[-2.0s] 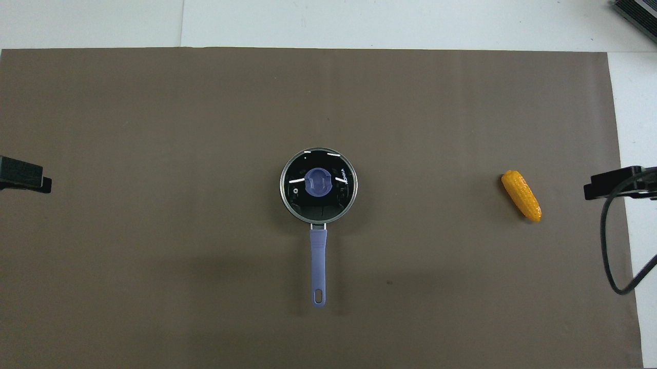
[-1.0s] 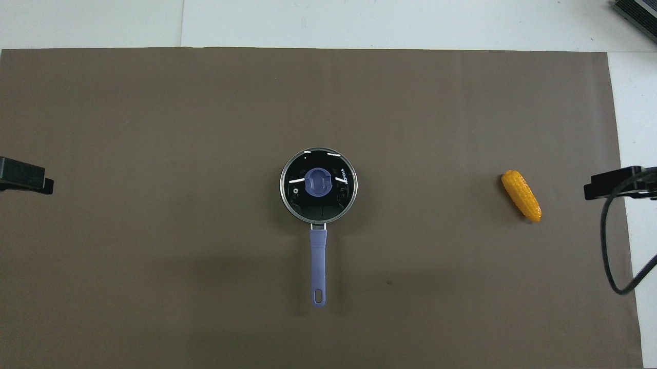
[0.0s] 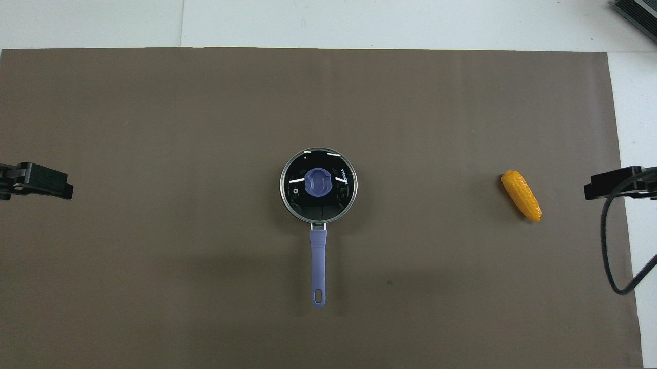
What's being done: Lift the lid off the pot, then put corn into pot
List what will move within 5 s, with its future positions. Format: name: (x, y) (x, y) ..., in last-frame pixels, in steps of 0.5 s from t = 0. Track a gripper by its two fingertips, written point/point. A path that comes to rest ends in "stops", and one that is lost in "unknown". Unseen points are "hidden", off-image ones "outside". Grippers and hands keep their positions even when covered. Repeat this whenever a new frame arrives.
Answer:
glass lid with blue knob: (318, 184) (318, 184) (318, 184) (318, 184) (318, 184) (318, 184) (318, 184) (318, 184) (318, 184) (316, 183) (286, 170)
robot's left gripper: (66, 192)/(7, 193) (111, 197)/(56, 193) (160, 195)/(110, 186) (216, 190)/(170, 178) (281, 191)/(237, 185) (328, 186)/(286, 187) (341, 179)/(301, 186) (338, 177)/(300, 188) (331, 180)/(305, 189) (330, 177)/(305, 187) (308, 168)/(280, 177)
robot's right gripper: (652, 194)/(591, 194) (652, 194)/(591, 194) (652, 194)/(591, 194) (652, 194)/(591, 194) (652, 194)/(591, 194) (652, 194)/(591, 194) (651, 194)/(590, 194) (607, 176)/(556, 180) (566, 162)/(531, 178) (541, 177)/(516, 199) (533, 182)/(509, 204)

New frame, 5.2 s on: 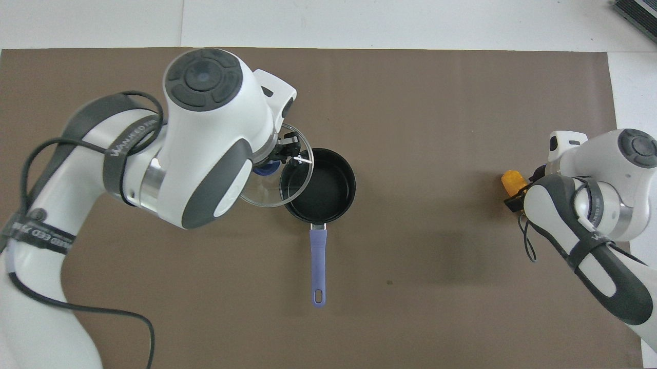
glass lid with blue knob: (271, 164) (184, 147) (97, 153) (74, 185) (85, 219) (99, 226) (114, 232) stops
yellow corn cob: (521, 196) (522, 196) (543, 185) (509, 175) (429, 171) (363, 177) (317, 184) stops
robot's left gripper: (282, 159)/(252, 166) (191, 142)/(158, 143) (88, 149)/(55, 144) (70, 191)/(36, 187) (86, 221)/(54, 216) (97, 228)/(68, 226) (116, 232)/(90, 232) (120, 224)/(82, 224) (112, 189)/(71, 194) (101, 168)/(53, 171) (73, 169)/(18, 173)
robot's right gripper: (532, 183)/(509, 204) (523, 191)/(513, 198) (546, 180)/(533, 186) (541, 168)/(524, 171) (432, 169)/(415, 168) (355, 166)/(339, 164) (322, 172)/(307, 171) (326, 175)/(311, 174) (328, 182)/(312, 181) (344, 173)/(306, 169) (412, 142)/(369, 135)

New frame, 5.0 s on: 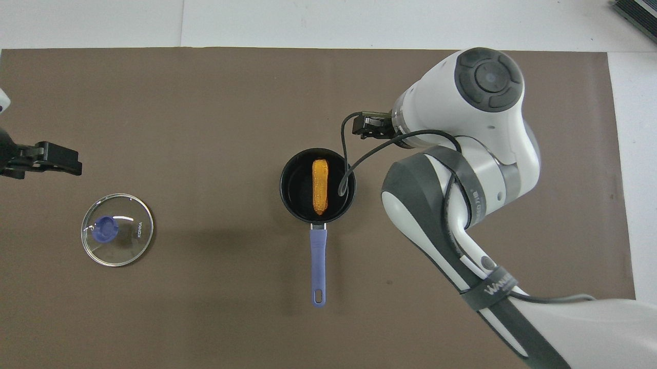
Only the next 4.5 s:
robot's left gripper: (75, 168)/(21, 172) (46, 180)/outside (44, 183)/outside (55, 187)/outside (54, 187)/outside (54, 183)/outside (45, 177)/outside (39, 178)/outside stops
robot's right gripper: (407, 143)/(364, 135) (480, 139)/(432, 131) (536, 156)/(479, 144) (623, 183)/(559, 163) outside/(652, 194) outside/(650, 199) outside/(648, 200) outside outside/(643, 202) outside/(623, 203)

